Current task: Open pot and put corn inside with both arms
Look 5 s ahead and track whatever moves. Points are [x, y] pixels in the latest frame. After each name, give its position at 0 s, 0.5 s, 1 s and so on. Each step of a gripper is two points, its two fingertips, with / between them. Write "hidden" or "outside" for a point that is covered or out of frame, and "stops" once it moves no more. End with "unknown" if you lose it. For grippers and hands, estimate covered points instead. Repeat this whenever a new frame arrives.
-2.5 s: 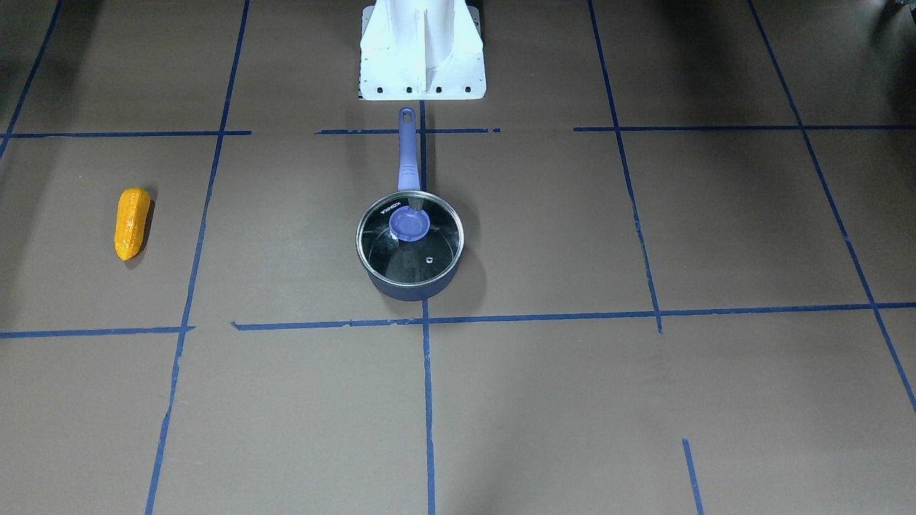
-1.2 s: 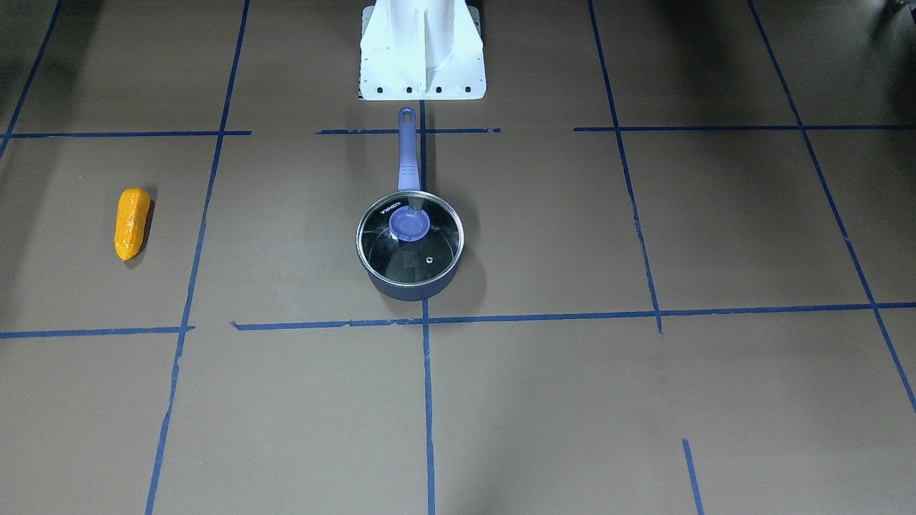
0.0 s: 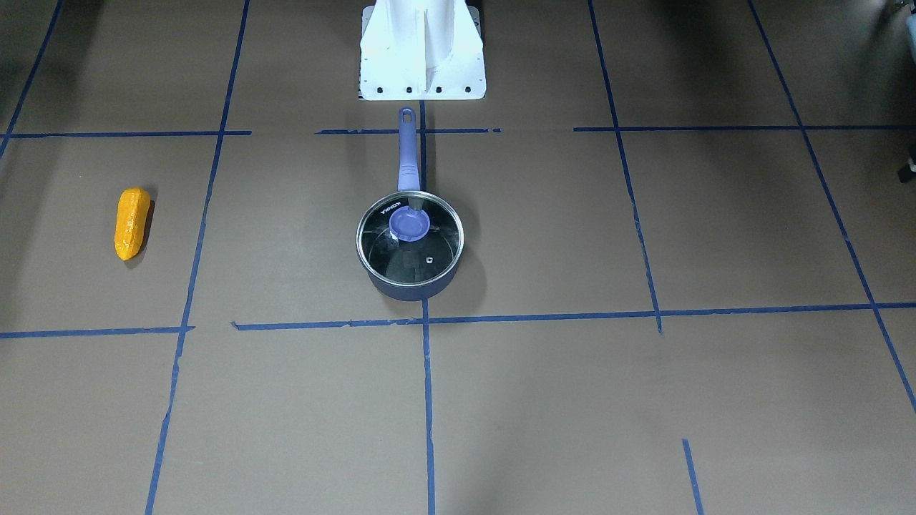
robot's left gripper: outside/[905, 180] [887, 142]/[825, 137] [739, 136]/[676, 131] [618, 144]/[557, 141] [526, 176]/[462, 176] [477, 209]/[414, 206] [455, 225]/[395, 222] [450, 226]/[392, 222] [443, 224]/[386, 221] stops

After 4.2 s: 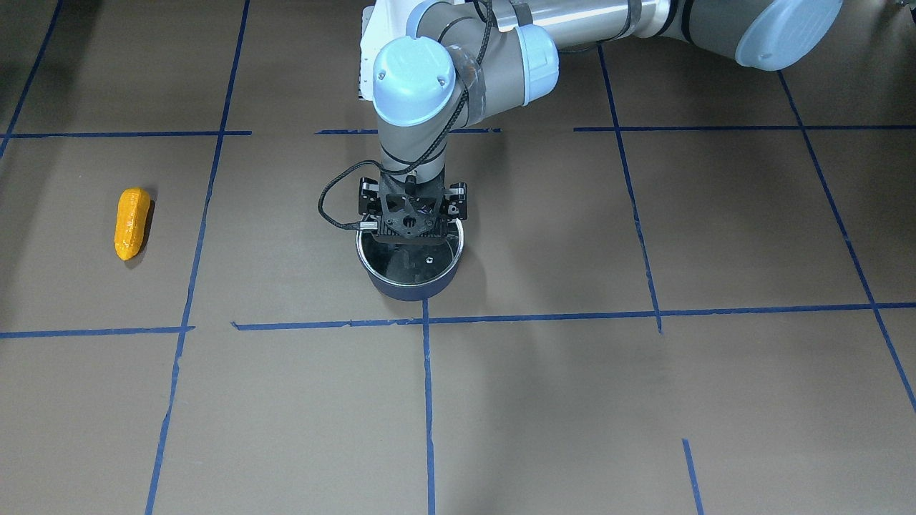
glass lid with blue knob: [409, 236] [409, 236] [409, 236] [409, 234] [409, 233] [442, 224] [499, 210] [554, 198] [560, 207] [566, 217] [572, 226]
robot's left gripper: [441, 228]/[384, 225] [438, 230]/[383, 227] [439, 229]/[384, 227] [430, 228]/[385, 227] [424, 221]/[384, 219] [454, 215]/[413, 213] [547, 189]/[507, 186] [575, 185]/[536, 182] [582, 218]/[546, 214] [594, 219]/[559, 216] [591, 218]/[557, 215]

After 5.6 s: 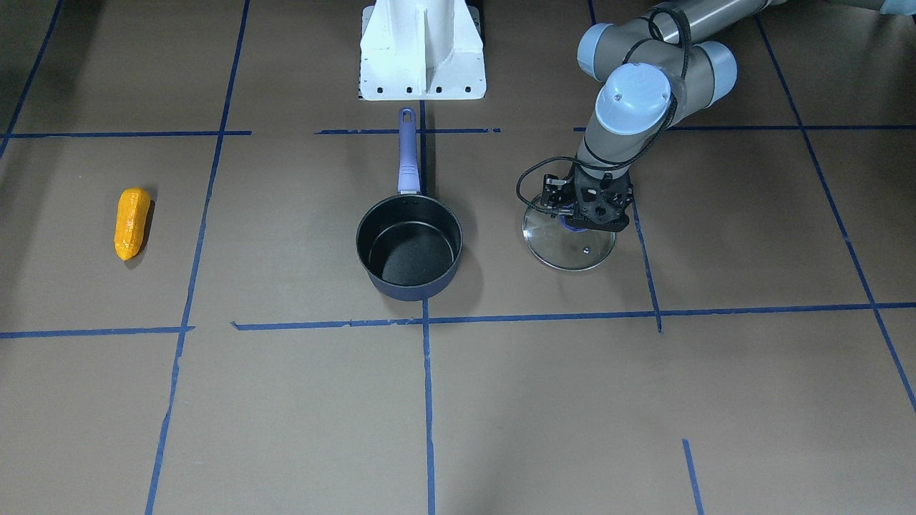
yellow corn cob: [132, 223] [132, 223] [132, 223] [132, 223] [132, 223] [132, 223] [131, 223] [130, 223] [176, 223] [270, 223] [364, 223]
robot's left gripper: [592, 220]/[553, 215] [598, 218]/[549, 212] [604, 214]/[553, 208] [603, 206]/[552, 199] [613, 192]/[559, 185] [621, 186]/[565, 180] [623, 182]/[567, 175] [626, 181]/[569, 174] [657, 185]/[600, 178] [743, 199]/[684, 193] [801, 204]/[743, 199]
robot's right gripper: outside outside outside [82, 240]/[30, 242] [130, 226]/[79, 229] [154, 216]/[104, 220] [160, 215]/[113, 219] [151, 218]/[131, 220] [163, 213]/[141, 215] [260, 209]/[236, 210] [384, 219]/[360, 217]

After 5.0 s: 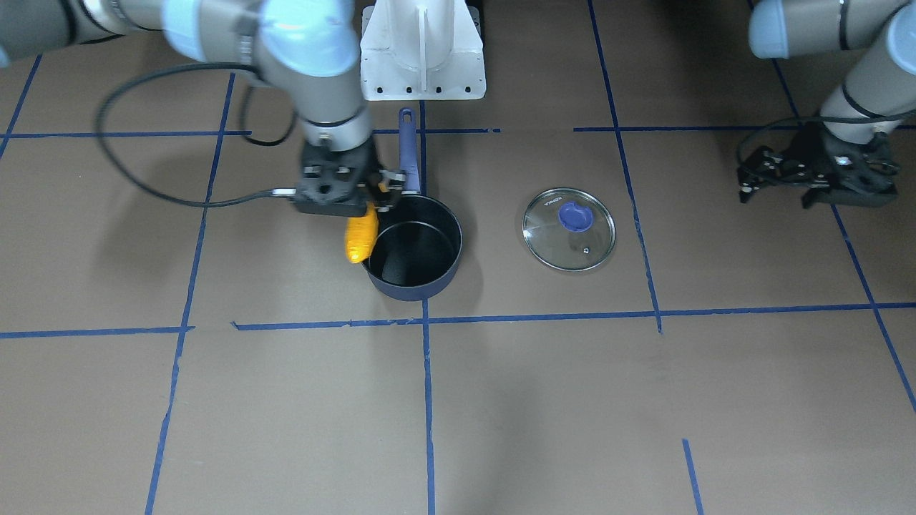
yellow corn cob: [364, 223] [375, 233] [386, 242] [397, 251] stops
robot's left gripper: [801, 204]/[743, 199] [840, 218]/[782, 212] [888, 225]/[830, 216] outside/[867, 209] outside/[915, 203] outside outside stops
robot's right gripper: [384, 219]/[360, 217] [420, 222]/[397, 219] [428, 223]/[392, 219] [435, 221]/[380, 216] [367, 233]/[308, 232] [224, 256]/[159, 261] [76, 260]/[7, 268] outside outside outside outside

